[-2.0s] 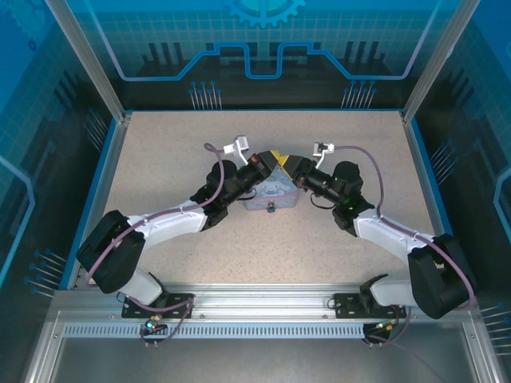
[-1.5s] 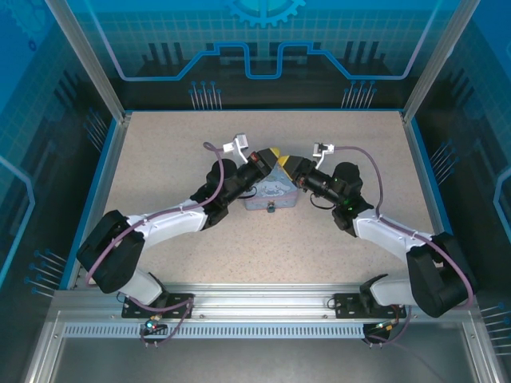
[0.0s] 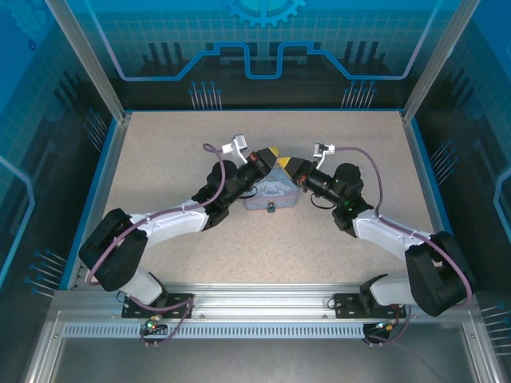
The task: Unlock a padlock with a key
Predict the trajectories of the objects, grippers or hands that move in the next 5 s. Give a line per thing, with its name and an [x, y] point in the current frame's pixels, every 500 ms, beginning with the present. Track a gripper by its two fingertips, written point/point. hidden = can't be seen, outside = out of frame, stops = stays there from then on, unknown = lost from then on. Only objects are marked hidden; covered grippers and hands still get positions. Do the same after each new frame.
light blue cartoon tin box: [270, 187] [270, 187] [270, 187] [270, 187] [270, 187] [271, 183] [273, 180] [275, 178] stops
small silver key: [276, 160] [281, 165] [287, 170] [292, 177] [287, 180] stops
robot's left gripper: [274, 147]/[274, 147] [271, 149]/[276, 145] [243, 163]/[262, 156] [239, 211]/[262, 212] [252, 217]/[275, 220] [261, 203]/[284, 209] [268, 197]/[290, 202] [275, 195]/[294, 195] [274, 194]/[297, 195] [275, 194]/[293, 192] [276, 194]/[290, 191]
robot's right gripper: [282, 159]/[282, 159] [282, 161]/[282, 161] [298, 170]/[298, 171] [298, 178]/[298, 178] [293, 180]/[293, 181] stops

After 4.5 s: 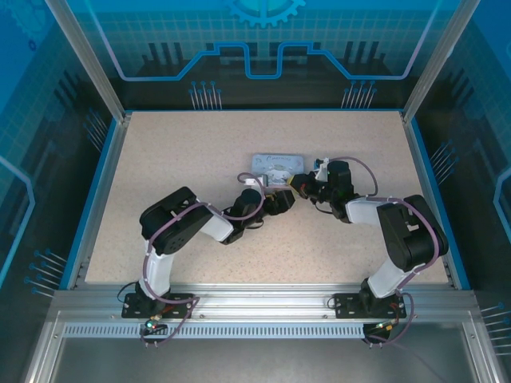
robot's left gripper: [275, 194]/[292, 191] [276, 195]/[290, 191] [277, 198]/[290, 195] [279, 197]/[291, 195] [279, 196]/[291, 192] [281, 196]/[294, 192] [279, 196]/[287, 192] [276, 196]/[281, 193] stops

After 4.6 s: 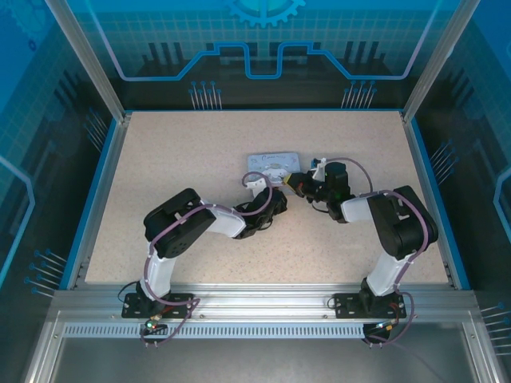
small silver key: [282, 177] [284, 179] [288, 190] [289, 208] [288, 207] [288, 201] [287, 198] [286, 196] stops
robot's right gripper: [286, 179]/[286, 179] [287, 178]/[287, 178] [295, 194]/[295, 194] [293, 211]/[293, 211] [293, 208]/[293, 208] [294, 202]/[294, 203] [291, 198]/[291, 198] stops

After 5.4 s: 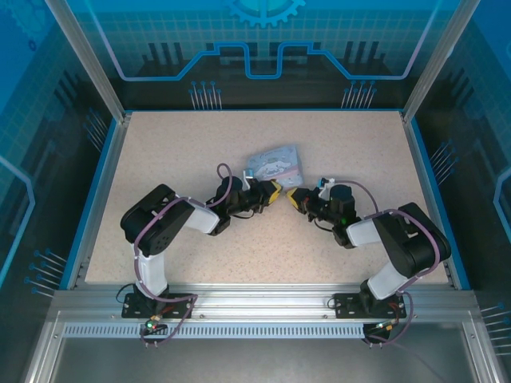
small silver key: [284, 192] [284, 192] [284, 191] [284, 191] [284, 190] [283, 189] [283, 188] [281, 188] [278, 187] stops
robot's right gripper: [290, 192]/[290, 193] [289, 191]/[289, 191] [288, 191]/[288, 191] [290, 191]/[290, 191] [289, 190]/[289, 190] [288, 189]/[288, 189] [288, 187]/[288, 187] [285, 188]/[285, 188] [282, 185]/[282, 186] [281, 186]/[281, 187] [279, 182]/[279, 182]

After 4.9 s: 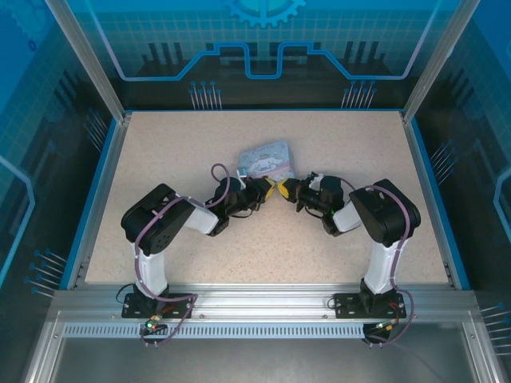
light blue cartoon tin box: [267, 164] [266, 164] [264, 165] [261, 168] [266, 171] [268, 173] [272, 175] [275, 177] stops
small blue padlock: [274, 184] [273, 183] [273, 185] [274, 192] [275, 196] [276, 198] stops
small silver key: [277, 185] [277, 185] [277, 187] [278, 195] [279, 199] [280, 202] [281, 202] [282, 203] hidden hidden hidden
robot's left gripper: [273, 183]/[274, 182] [273, 182]/[273, 181] [271, 185]/[271, 184] [274, 191]/[274, 190] [275, 194]/[275, 193] [275, 197]/[276, 196] stops
robot's right gripper: [279, 183]/[279, 183] [278, 182]/[278, 182] [276, 184]/[276, 184] [273, 181]/[274, 197] [287, 185]/[295, 201] [287, 201]/[298, 201] [286, 208]/[298, 203] [281, 209]/[292, 203] [283, 210]/[291, 206] [283, 206]/[288, 203] [286, 205]/[287, 204]

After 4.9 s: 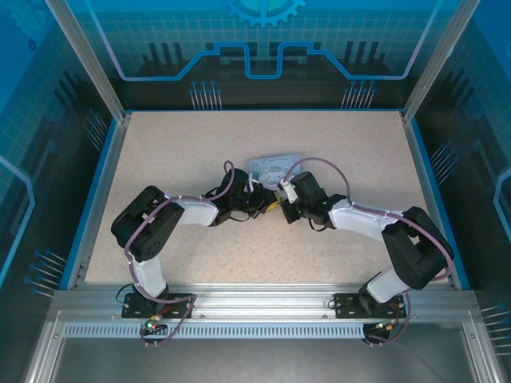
light blue cartoon tin box: [276, 177] [276, 178] [275, 181] [272, 186] [269, 187] [266, 182] stops
small blue padlock: [279, 199] [279, 200] [279, 204] [277, 211] [276, 211] [275, 206] [272, 205] stops
small silver key: hidden [283, 204] [282, 208] [282, 214] [283, 214] [281, 213] [279, 211] hidden hidden hidden hidden
robot's left gripper: [278, 198]/[279, 198] [278, 199]/[279, 198] [275, 202]/[276, 201] [273, 213]/[279, 211] [264, 215]/[278, 210] [257, 204]/[274, 197] [239, 194]/[261, 185] [223, 185]/[247, 175] [215, 183]/[239, 173] stops
robot's right gripper: [286, 205]/[287, 204] [286, 201]/[291, 200] [284, 202]/[297, 201] [283, 204]/[296, 206] [282, 199]/[294, 203] [274, 189]/[286, 193] [278, 197]/[289, 199] [278, 205]/[289, 205] [276, 206]/[285, 206] stops

